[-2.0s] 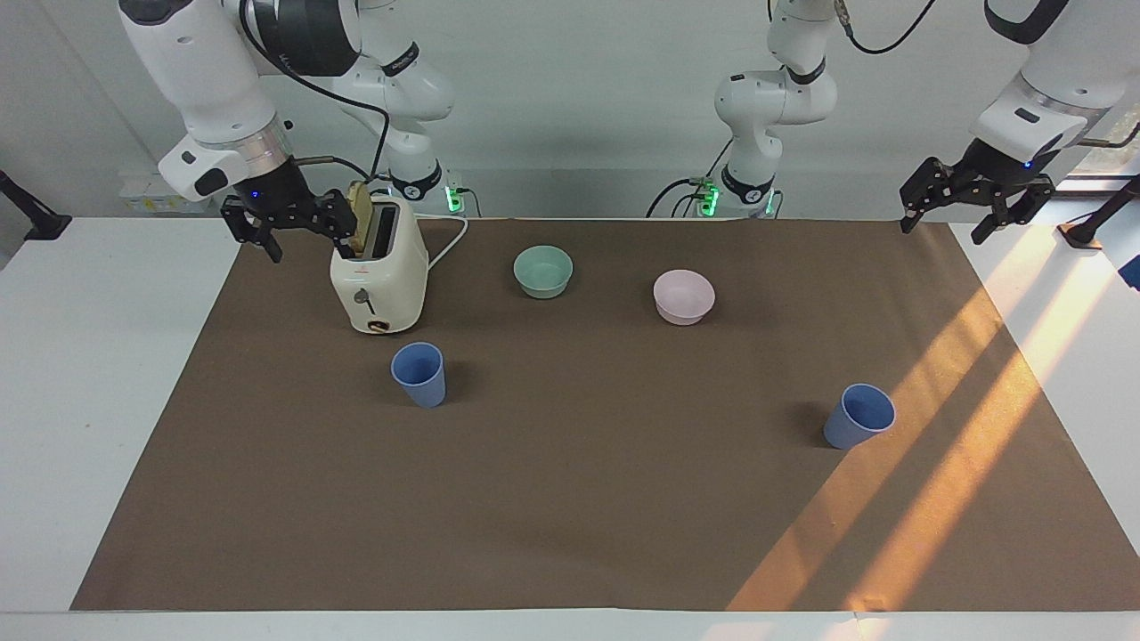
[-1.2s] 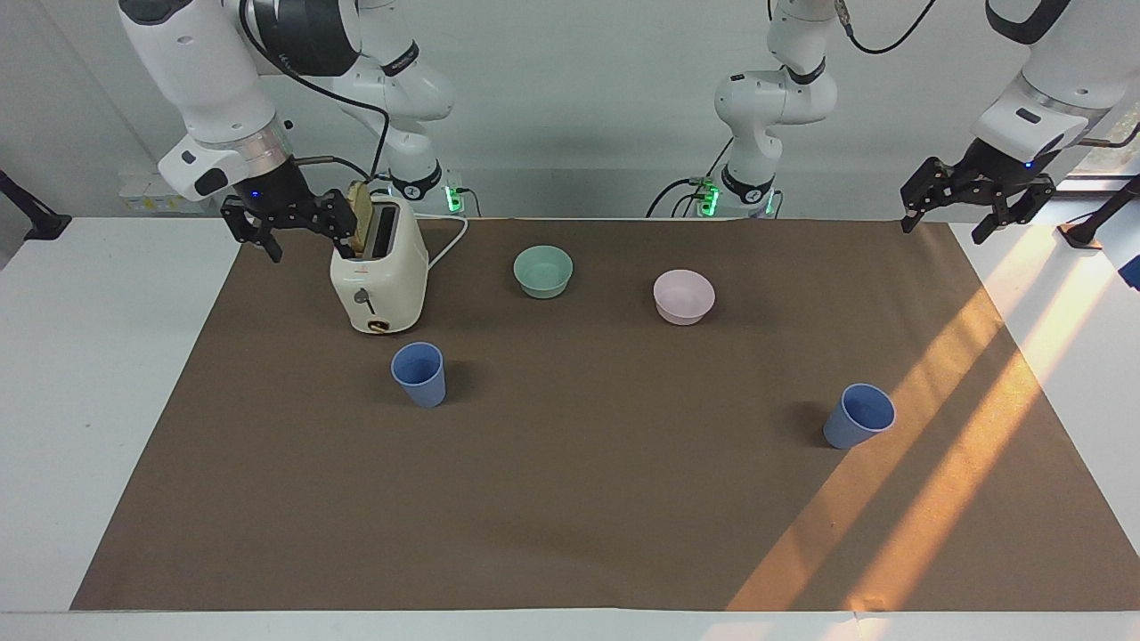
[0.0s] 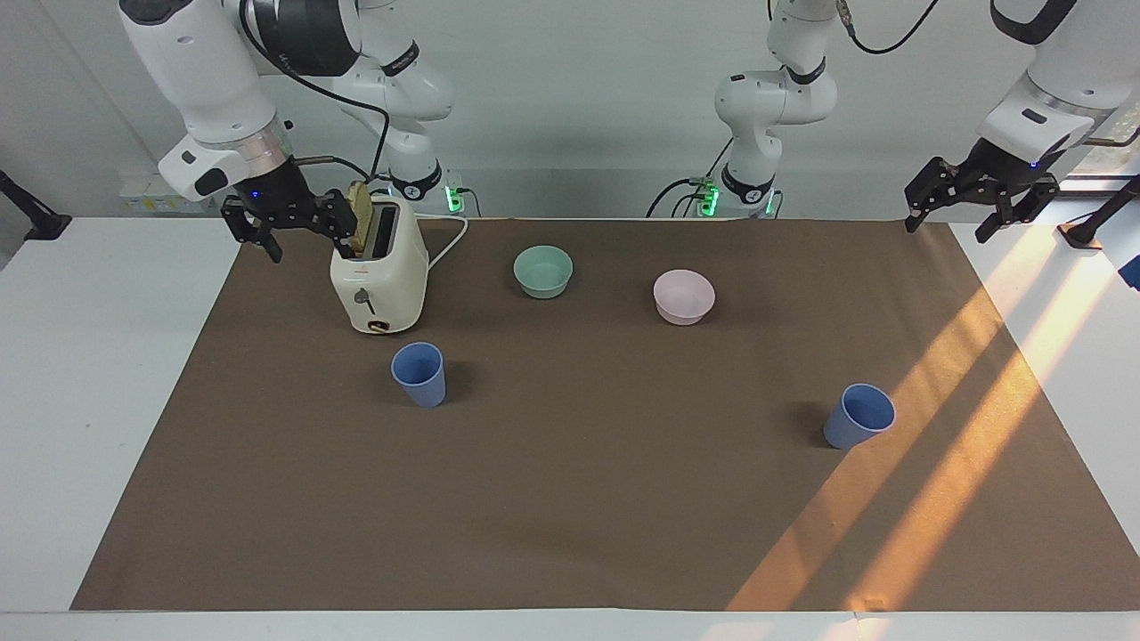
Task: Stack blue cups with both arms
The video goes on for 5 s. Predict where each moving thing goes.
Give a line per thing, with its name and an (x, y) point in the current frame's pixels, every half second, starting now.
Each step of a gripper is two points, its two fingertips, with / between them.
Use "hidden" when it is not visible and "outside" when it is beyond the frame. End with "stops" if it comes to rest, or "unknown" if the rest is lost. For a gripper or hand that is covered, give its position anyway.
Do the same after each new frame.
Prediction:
robot's left gripper: (915, 228)/(981, 236) (915, 228)/(981, 236) (915, 228)/(981, 236) (913, 227)/(979, 235) (904, 224)/(970, 233) (914, 253)/(982, 262) (927, 342)/(994, 348) (894, 404)/(953, 410) (874, 412)/(928, 418) (867, 416)/(889, 419) (879, 419)/(881, 419)

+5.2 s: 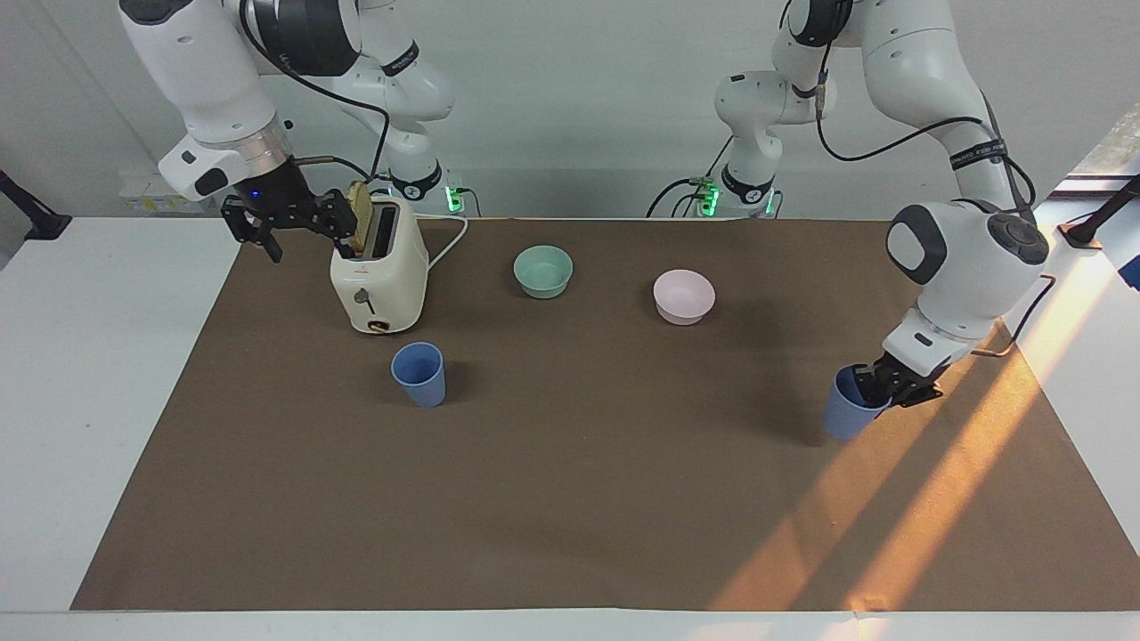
blue plastic cup: (855, 402) (730, 376) (684, 362) (640, 353) stops
robot's left gripper: (867, 412)/(869, 412) (746, 388)/(748, 388) (662, 361)/(663, 361) (641, 360)/(664, 364) (649, 356)/(700, 362) (791, 332)/(851, 334) (887, 291)/(953, 294) (896, 277)/(960, 281) (888, 271)/(950, 275) (886, 262)/(948, 266) (887, 261)/(949, 266)
robot's right gripper: (280, 257)/(343, 254) (280, 257)/(343, 254) (280, 257)/(343, 254) (280, 257)/(343, 254) (282, 257)/(345, 253) (286, 257)/(349, 253) (310, 284)/(370, 278) (345, 351)/(399, 345) (365, 366)/(416, 360) (381, 374)/(412, 370) (395, 369)/(397, 368)

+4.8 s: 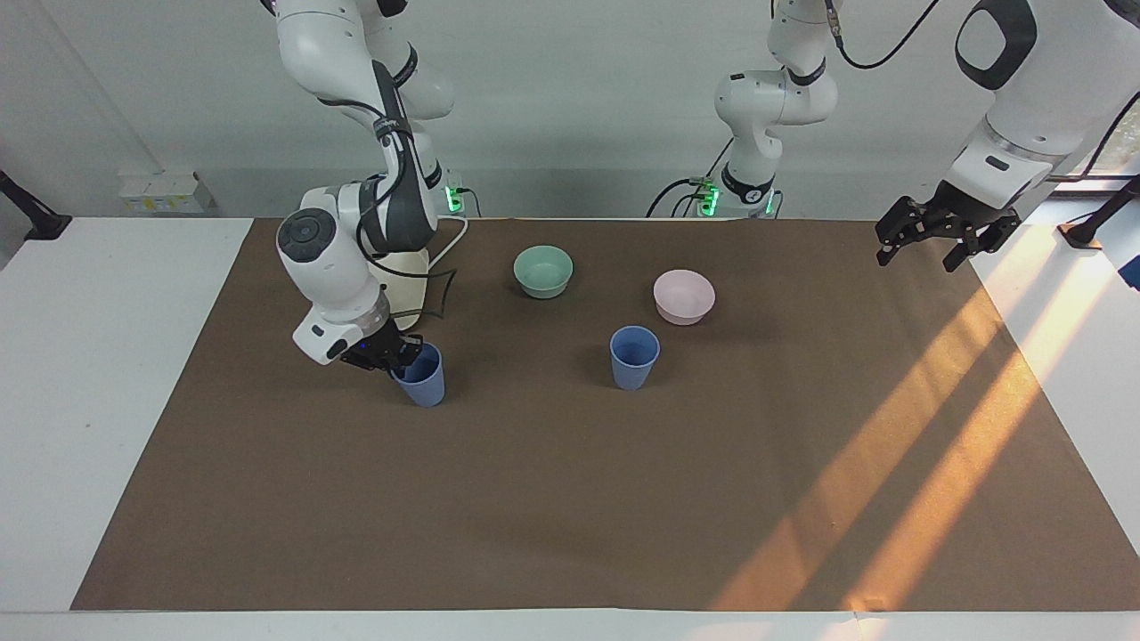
blue plastic cup: (419, 374) (417, 366) (534, 305) (629, 287) (643, 307) (636, 326) (632, 352) stops
robot's right gripper: (394, 374)/(400, 373) (402, 337)/(405, 338) (525, 288)/(527, 288) (613, 290)/(616, 290) (618, 308)/(620, 308) (611, 318)/(614, 318) (598, 319)/(625, 321) (509, 289)/(566, 297) (346, 242)/(413, 238) (282, 251)/(349, 249) (284, 252)/(351, 250)

